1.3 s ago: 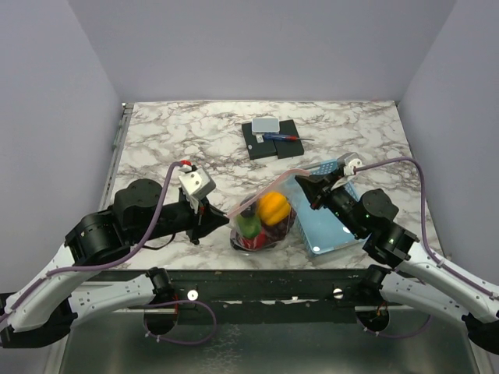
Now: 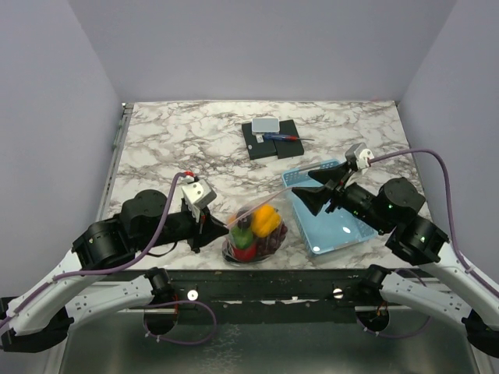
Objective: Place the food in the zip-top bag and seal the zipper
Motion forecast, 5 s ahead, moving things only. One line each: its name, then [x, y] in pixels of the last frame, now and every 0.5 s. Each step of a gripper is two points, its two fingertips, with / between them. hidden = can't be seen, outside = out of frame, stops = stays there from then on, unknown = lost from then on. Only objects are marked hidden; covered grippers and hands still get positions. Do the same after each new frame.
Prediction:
clear zip-top bag of toy food: [257, 229] [257, 229] [256, 230] [256, 231] [259, 234] [263, 236] [263, 236] [263, 236] [261, 227] [251, 210] [227, 191]
robot's left gripper: [229, 229]/[229, 230] [231, 231]/[231, 232] [231, 232]/[231, 233] [229, 233]/[229, 233] [231, 213]/[244, 236] [256, 201]/[270, 226] [271, 204]/[283, 225] [277, 218]/[277, 219] [274, 213]/[274, 213] [257, 187]/[257, 187] [231, 157]/[231, 157]
robot's right gripper: [293, 187]/[307, 172] [284, 202]/[297, 179] [281, 210]/[289, 181] [281, 207]/[283, 194] [284, 203]/[284, 203] [284, 206]/[284, 206] [284, 206]/[284, 206] [286, 206]/[286, 206] [286, 210]/[289, 198] [302, 192]/[320, 164] [305, 183]/[329, 160]

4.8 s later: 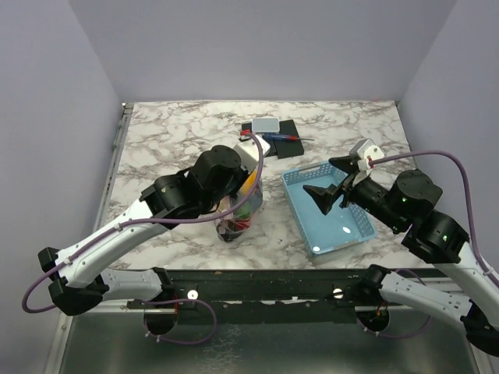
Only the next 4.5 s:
clear zip-top bag of toy food: [241, 203] [211, 178] [218, 183] [226, 188] [232, 199] [235, 210] stops
robot's left gripper: [240, 168]/[240, 168] [212, 137]/[212, 137] [240, 158]/[240, 158] [256, 198]/[256, 198] [251, 216]/[252, 216] [247, 221]/[265, 233] [248, 213]/[272, 227] [243, 180]/[270, 193] [184, 154]/[213, 155] [169, 174]/[198, 172]
robot's right gripper: [304, 184]/[328, 159] [304, 185]/[328, 162] [305, 189]/[328, 167] [309, 185]/[336, 167] [317, 183]/[346, 172] [311, 188]/[339, 179] [301, 193]/[328, 185] [286, 185]/[313, 176] [321, 157]/[347, 159] [330, 167]/[356, 166]

